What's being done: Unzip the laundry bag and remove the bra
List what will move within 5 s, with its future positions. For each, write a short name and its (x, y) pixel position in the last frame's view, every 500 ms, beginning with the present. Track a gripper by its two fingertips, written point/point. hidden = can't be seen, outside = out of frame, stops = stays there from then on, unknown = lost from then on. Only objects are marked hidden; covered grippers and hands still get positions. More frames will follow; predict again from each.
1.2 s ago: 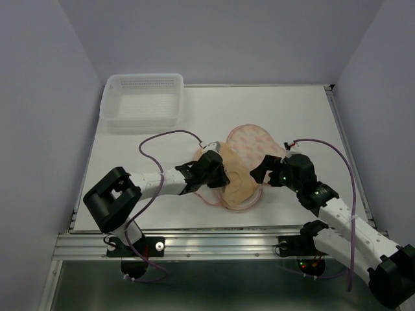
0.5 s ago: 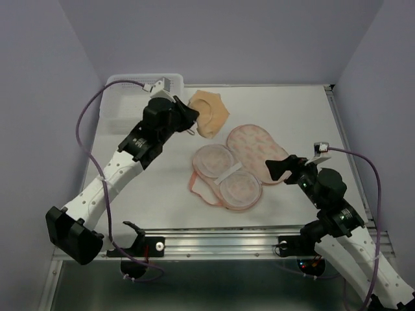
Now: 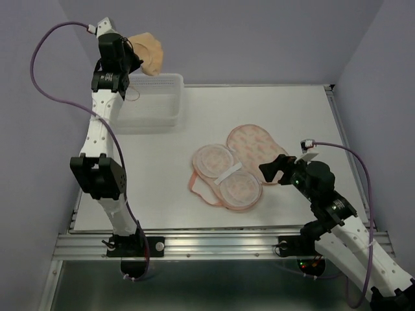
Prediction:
beige bra: (144, 54) (142, 101) (154, 106) (152, 108) stops
pink patterned laundry bag: (239, 168) (239, 168) (239, 168) (239, 168) (239, 168) (239, 168) (236, 170) (237, 166) (236, 162) (228, 169) (227, 175)
robot's left gripper: (138, 57)/(138, 57) (141, 98)/(141, 98) (155, 106)/(155, 106) (152, 105)/(163, 92) (114, 86)/(135, 75) (125, 146)/(146, 139) (123, 142)/(143, 134) stops
robot's right gripper: (260, 165)/(278, 164) (257, 168)/(274, 167) (255, 168)/(273, 167) (259, 165)/(278, 167) (279, 151)/(296, 161) (279, 148)/(293, 155) (285, 156)/(285, 156) (287, 142)/(287, 142) (261, 142)/(261, 142) (242, 159)/(242, 159) (231, 191)/(234, 188)

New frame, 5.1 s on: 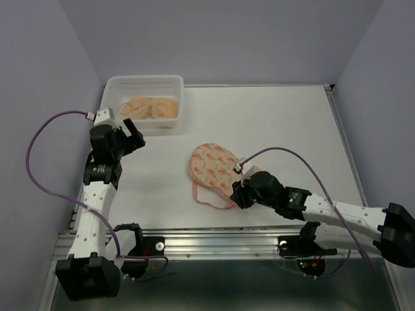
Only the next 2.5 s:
robot's left gripper: (121, 142)/(141, 134) (120, 142)/(141, 134) (118, 143)/(138, 135) (100, 134)/(122, 123) (65, 155)/(93, 140) (65, 165)/(92, 151)
robot's right gripper: (230, 196)/(235, 191) (225, 190)/(243, 180) (268, 119)/(289, 126) (324, 105)/(346, 120) (343, 119)/(369, 127) (343, 129)/(371, 134)

